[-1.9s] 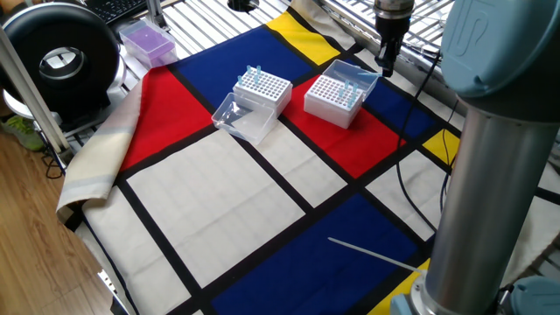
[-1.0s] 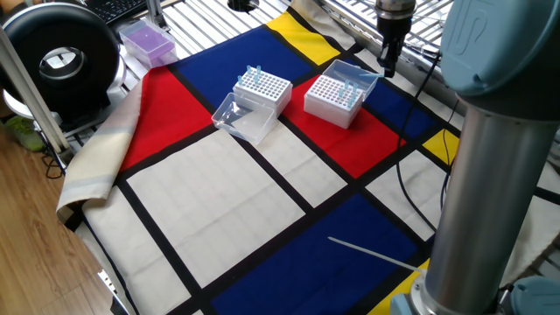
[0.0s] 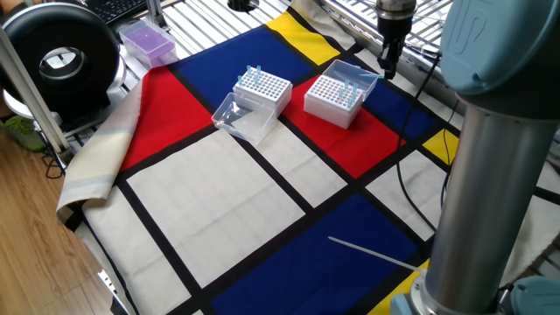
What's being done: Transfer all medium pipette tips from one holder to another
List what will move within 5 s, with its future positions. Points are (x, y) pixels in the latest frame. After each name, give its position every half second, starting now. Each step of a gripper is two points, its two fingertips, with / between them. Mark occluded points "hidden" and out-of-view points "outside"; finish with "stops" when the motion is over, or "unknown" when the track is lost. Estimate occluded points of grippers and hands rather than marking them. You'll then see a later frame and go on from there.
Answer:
light blue pipette tip: (374, 76) (375, 75) (375, 75) (375, 75) (372, 74) (362, 73) (361, 70) (360, 66) (355, 61) (353, 57) (349, 56)
gripper: (387, 79)/(390, 75) (388, 79)/(390, 75) (388, 80)/(391, 74) (388, 79)/(391, 73) (382, 76)/(386, 69) (373, 73)/(378, 67) (371, 69)/(376, 63) (369, 63)/(375, 57) (364, 59)/(371, 53) (365, 54)/(368, 51) (362, 51)/(364, 49)

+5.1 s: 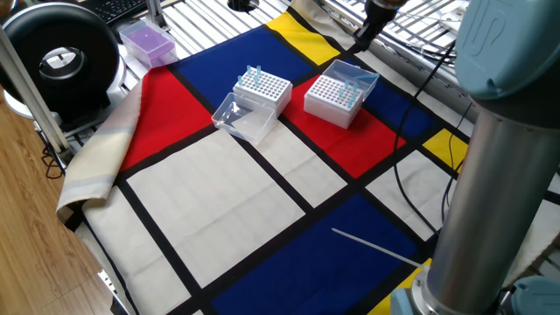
light blue pipette tip: (348, 56) (347, 55) (347, 56) (348, 60) (352, 62) (365, 75) stops
gripper: (361, 51)/(363, 49) (356, 48)/(359, 47) (356, 51)/(360, 47) (367, 59)/(371, 56) (372, 66)/(377, 62) (373, 70)/(378, 66) (374, 72)/(380, 68) stops

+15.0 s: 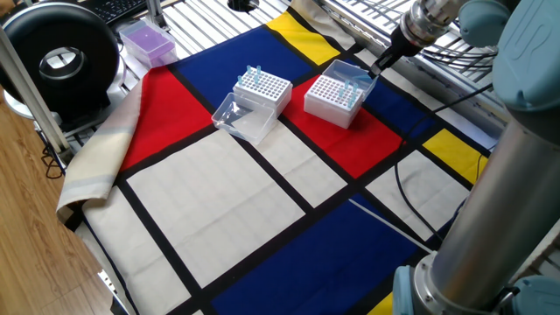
light blue pipette tip: (361, 79) (361, 79) (360, 79) (360, 79) (360, 79) (361, 78) (362, 75) (363, 72) (366, 71) (373, 70) (372, 69)
gripper: (370, 76)/(377, 71) (370, 77)/(377, 71) (369, 77)/(376, 72) (369, 77)/(375, 73) (369, 77)/(373, 74) (371, 75)/(373, 74) (373, 72)/(374, 72) (373, 70)/(373, 70) (375, 69)/(376, 69) (382, 67)/(382, 67) (383, 64)/(384, 64)

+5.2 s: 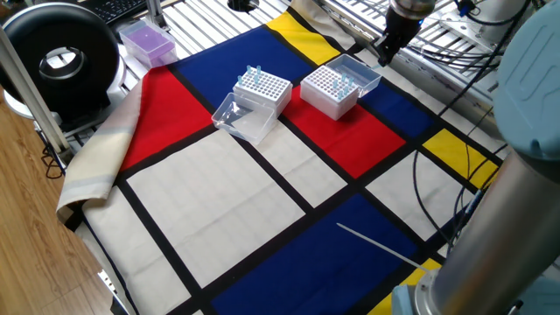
light blue pipette tip: (372, 68) (375, 68) (377, 67) (377, 67) (377, 67) (374, 65) (372, 63) (364, 61) (358, 60) stops
gripper: (382, 63)/(382, 63) (384, 63)/(385, 63) (389, 62)/(389, 62) (395, 58)/(396, 58) (397, 57)/(397, 56) (389, 57)/(390, 57) (383, 56)/(384, 55) (371, 53)/(371, 53) (364, 54)/(364, 53) (357, 52)/(357, 51) (349, 51)/(349, 51)

